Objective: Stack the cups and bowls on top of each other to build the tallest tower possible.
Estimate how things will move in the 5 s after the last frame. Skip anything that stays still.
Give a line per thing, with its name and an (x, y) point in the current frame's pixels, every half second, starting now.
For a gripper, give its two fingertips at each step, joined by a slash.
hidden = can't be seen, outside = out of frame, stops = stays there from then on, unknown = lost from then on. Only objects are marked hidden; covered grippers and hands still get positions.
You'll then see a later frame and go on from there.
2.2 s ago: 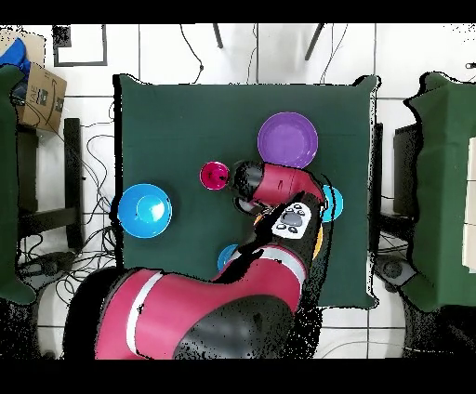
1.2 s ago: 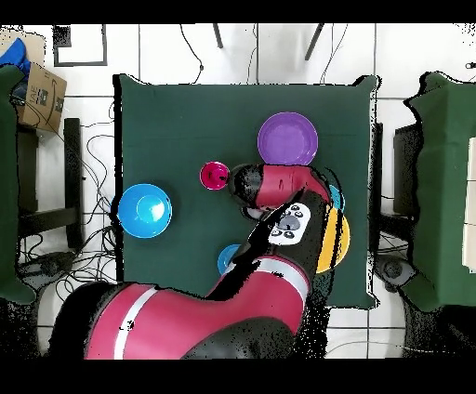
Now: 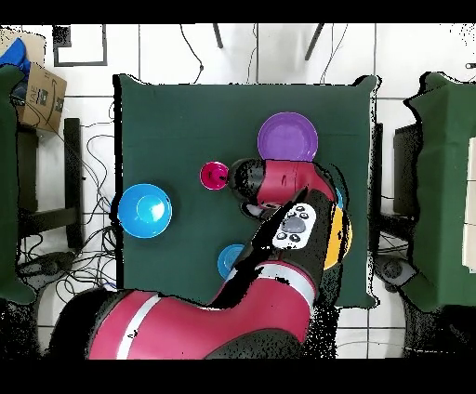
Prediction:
orange bowl: (316, 236) (313, 226) (309, 216) (302, 206) (294, 196) (291, 184) (293, 173) (294, 165) (291, 168) (289, 166) (286, 160)
gripper: (286, 215)/(286, 215) (287, 206)/(287, 206) (287, 193)/(287, 193) (281, 184)/(281, 184) (276, 178)/(276, 178) (270, 169)/(270, 169) (268, 159)/(268, 159) (269, 151)/(269, 151) (270, 152)/(270, 152) (270, 151)/(270, 151) (267, 142)/(267, 142)

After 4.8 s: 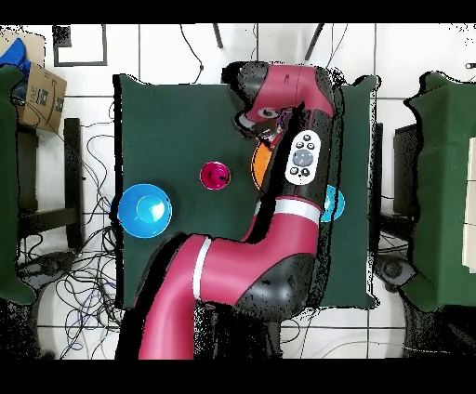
orange bowl: (288, 164) (284, 155) (284, 150) (287, 151) (295, 150) (295, 148) (293, 145) (288, 144) (282, 145) (283, 140) (287, 133)
gripper: (269, 146)/(269, 146) (261, 139)/(261, 139) (257, 137)/(257, 137) (261, 137)/(261, 137) (266, 137)/(266, 137) (270, 133)/(270, 133) (269, 130)/(269, 130) (271, 128)/(271, 128) (274, 121)/(284, 129) (270, 118)/(279, 126) (258, 121)/(267, 129)

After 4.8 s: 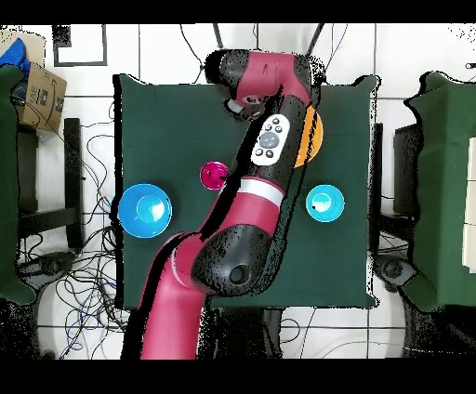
gripper: (264, 119)/(273, 126) (255, 123)/(265, 131) (255, 126)/(265, 134) (256, 122)/(265, 132) (252, 114)/(262, 124) (246, 109)/(256, 119) (244, 121)/(254, 132) (260, 143)/(272, 151) (260, 159)/(274, 162) (251, 153)/(265, 155) (238, 145)/(253, 146)

